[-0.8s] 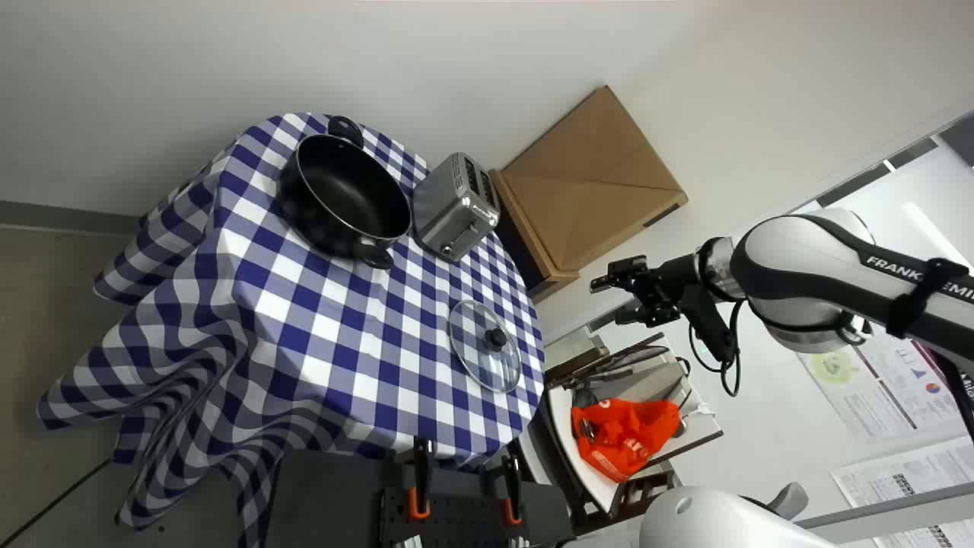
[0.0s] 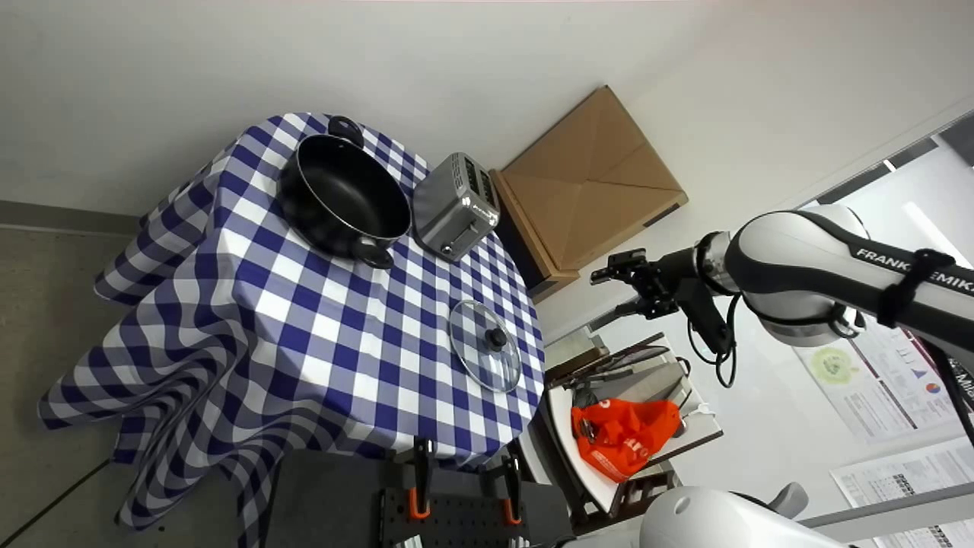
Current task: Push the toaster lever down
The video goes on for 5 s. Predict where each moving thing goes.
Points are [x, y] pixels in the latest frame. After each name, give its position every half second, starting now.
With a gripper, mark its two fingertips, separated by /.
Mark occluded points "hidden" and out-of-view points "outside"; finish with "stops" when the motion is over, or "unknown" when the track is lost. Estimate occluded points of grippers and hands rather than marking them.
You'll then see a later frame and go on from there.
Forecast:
black toaster lever: [473, 227] [473, 227] [473, 227] [473, 227] [473, 227] [473, 227] [466, 232] [458, 239] stops
gripper: [616, 310]/[591, 281] [592, 272]/[580, 257] [555, 232]/[555, 232] [513, 227]/[513, 227] [496, 219]/[496, 219] [484, 230]/[484, 229] [472, 233]/[472, 233] [462, 240]/[461, 240] [459, 243]/[459, 242] [459, 250]/[459, 249] [487, 278]/[486, 278]

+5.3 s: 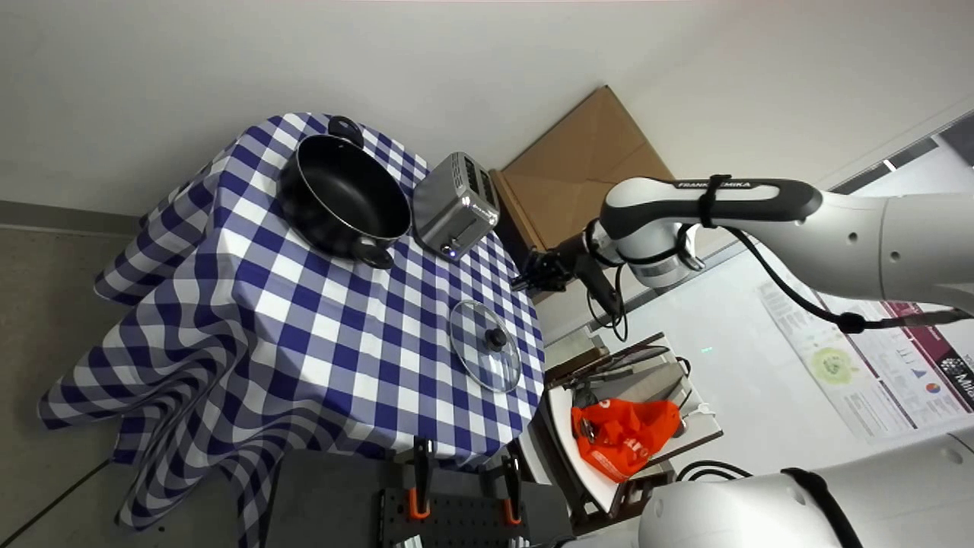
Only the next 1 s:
gripper: [512, 288]/[512, 288] [556, 275]/[554, 274] [567, 273]/[558, 266]

